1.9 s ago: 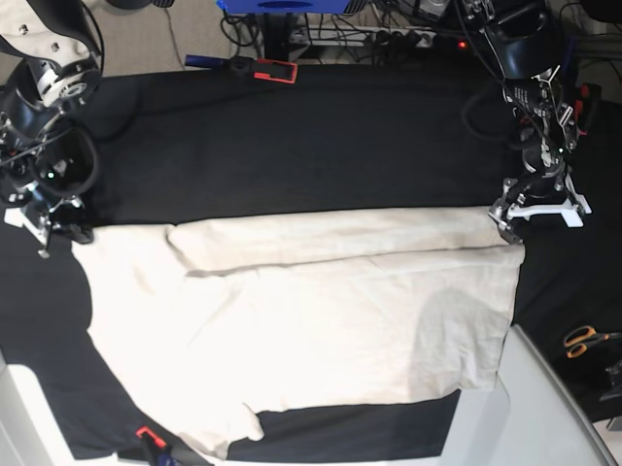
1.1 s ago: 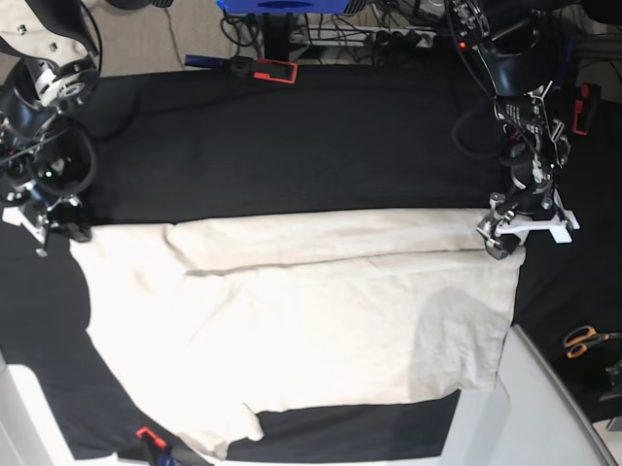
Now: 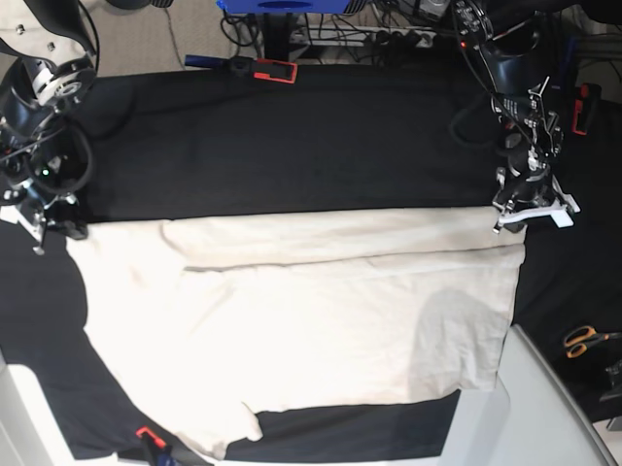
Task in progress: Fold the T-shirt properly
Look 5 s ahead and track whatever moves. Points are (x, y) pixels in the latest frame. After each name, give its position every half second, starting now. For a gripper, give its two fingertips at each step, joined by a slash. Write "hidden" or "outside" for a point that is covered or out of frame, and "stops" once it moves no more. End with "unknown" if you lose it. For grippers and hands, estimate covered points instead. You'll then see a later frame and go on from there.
white T-shirt: (293, 315) (291, 308) (285, 282) (277, 261) (273, 234) (270, 213) (270, 212) (269, 209) stops
robot's left gripper: (510, 219)/(508, 222) (513, 208)/(512, 209) (516, 181)/(515, 182) (521, 178)/(520, 179) (517, 147)/(516, 148) (516, 122)/(514, 123) (516, 119)/(515, 120) (517, 120)/(516, 120) (520, 119)/(518, 121) (559, 98)/(548, 107) (593, 107)/(584, 119)
robot's right gripper: (76, 237)/(76, 236) (67, 233)/(67, 231) (51, 215)/(51, 213) (36, 189)/(36, 187) (29, 152)/(29, 150) (29, 127)/(29, 125) (29, 127)/(29, 125) (31, 117)/(31, 116) (19, 123)/(22, 109) (13, 123)/(21, 95) outside

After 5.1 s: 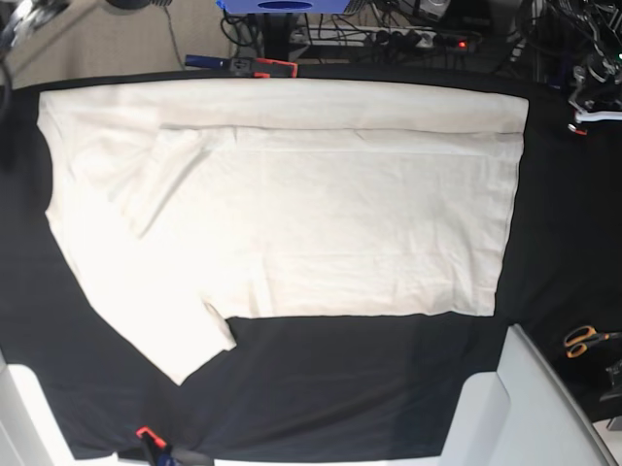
robot's left gripper: (600, 116)/(591, 127) (599, 143)/(588, 152) (594, 165)/(581, 173) (578, 185)/(564, 192) (578, 186)/(564, 193) (578, 186)/(564, 193) (577, 185)/(564, 192) (576, 183)/(563, 190) (576, 183)/(563, 190) (573, 177)/(560, 184) (570, 171)/(557, 178)
robot's right gripper: outside (37, 272)/(21, 250) (60, 276)/(41, 256) (74, 281)/(54, 262) (89, 287)/(70, 267) (88, 287)/(70, 267) (73, 275)/(54, 255) (70, 262)/(60, 255) (65, 258)/(64, 258) (72, 263)/(71, 262) (75, 272)/(74, 272)

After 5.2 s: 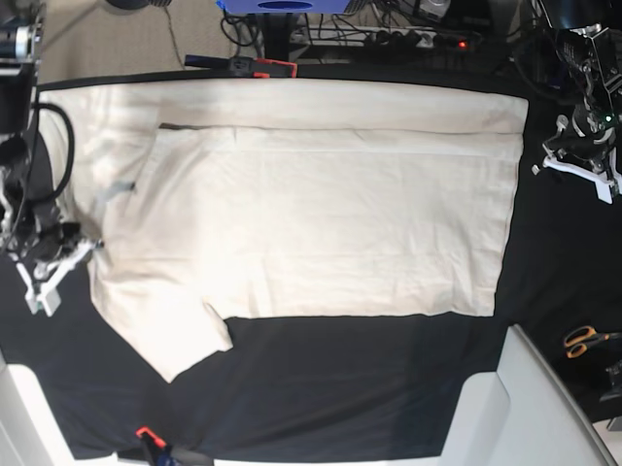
robot's left gripper: (570, 172)/(557, 179) (571, 172)/(558, 179) (571, 179)/(558, 186) (571, 179)/(559, 186) (571, 178)/(559, 186) (571, 179)/(559, 186) (571, 179)/(559, 186) (575, 205)/(563, 214) (537, 277)/(523, 284) (508, 271)/(494, 277) (505, 267)/(503, 268)
robot's right gripper: (85, 264)/(84, 264) (73, 240)/(72, 240) (109, 232)/(85, 229) (88, 266)/(62, 258) (96, 265)/(74, 260) (109, 267)/(87, 261) (99, 266)/(94, 264) stops

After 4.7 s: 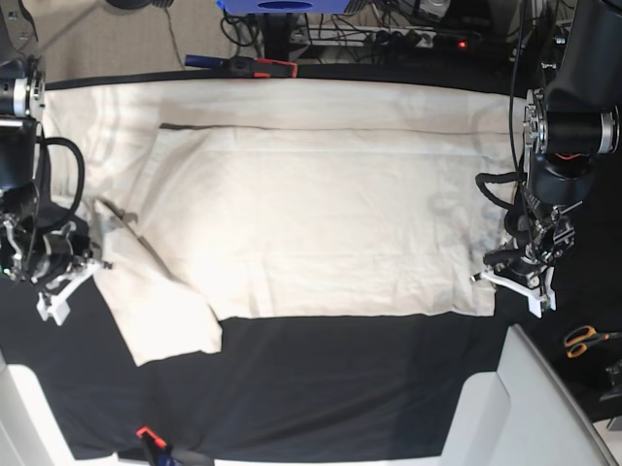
robot's left gripper: (509, 268)/(495, 274) (504, 266)/(503, 267) (503, 266)/(502, 267) (498, 268)/(497, 268) (499, 239)/(499, 239) (511, 231)/(508, 233) (538, 270)/(521, 282) (522, 266)/(504, 274) (513, 264)/(494, 272) (528, 284)/(509, 292) (527, 259)/(510, 267)

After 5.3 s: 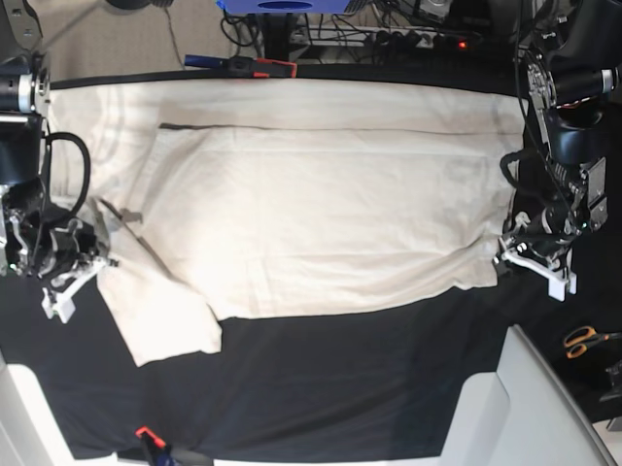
robot's left gripper: (515, 268)/(498, 275) (519, 266)/(503, 274) (505, 270)/(488, 277) (495, 274)/(478, 281) (495, 269)/(479, 278) (492, 268)/(490, 269) (492, 274)/(491, 274) (505, 286)/(504, 286) (508, 309)/(507, 309) (523, 306)/(522, 306) (526, 288)/(524, 289)
robot's right gripper: (103, 266)/(101, 265) (102, 265)/(101, 265) (109, 265)/(107, 265) (109, 265)/(107, 265) (108, 265)/(107, 265) (103, 259)/(102, 259) (103, 263)/(102, 262) (94, 310)/(93, 310) (79, 329)/(78, 329) (78, 321)/(77, 321) (86, 308)/(85, 308)

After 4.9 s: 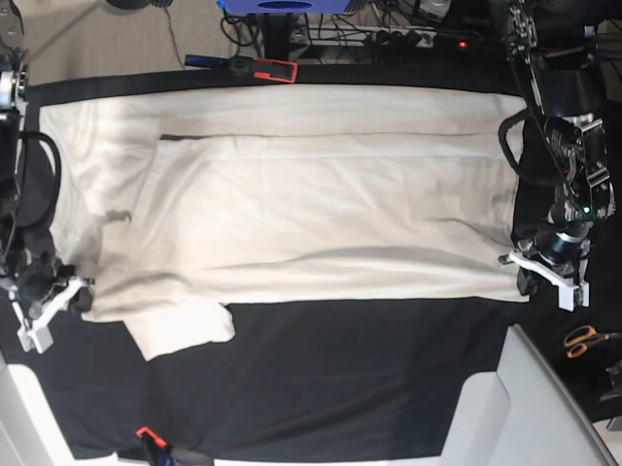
white T-shirt: (276, 202) (273, 193) (274, 180) (274, 172) stops
robot's left gripper: (526, 292)/(524, 293) (523, 264)/(522, 264) (538, 232)/(537, 233) (538, 220)/(537, 220) (532, 196)/(531, 196) (531, 201)/(530, 201) (531, 200)/(530, 200) (530, 198)/(529, 198) (509, 207)/(497, 209) (470, 178)/(449, 186) (457, 162)/(441, 175)
robot's right gripper: (87, 314)/(85, 314) (80, 283)/(79, 283) (84, 258)/(83, 259) (62, 243)/(61, 243) (65, 229)/(64, 229) (75, 201)/(74, 201) (82, 192)/(81, 192) (93, 183)/(63, 184) (74, 203)/(34, 206) stops

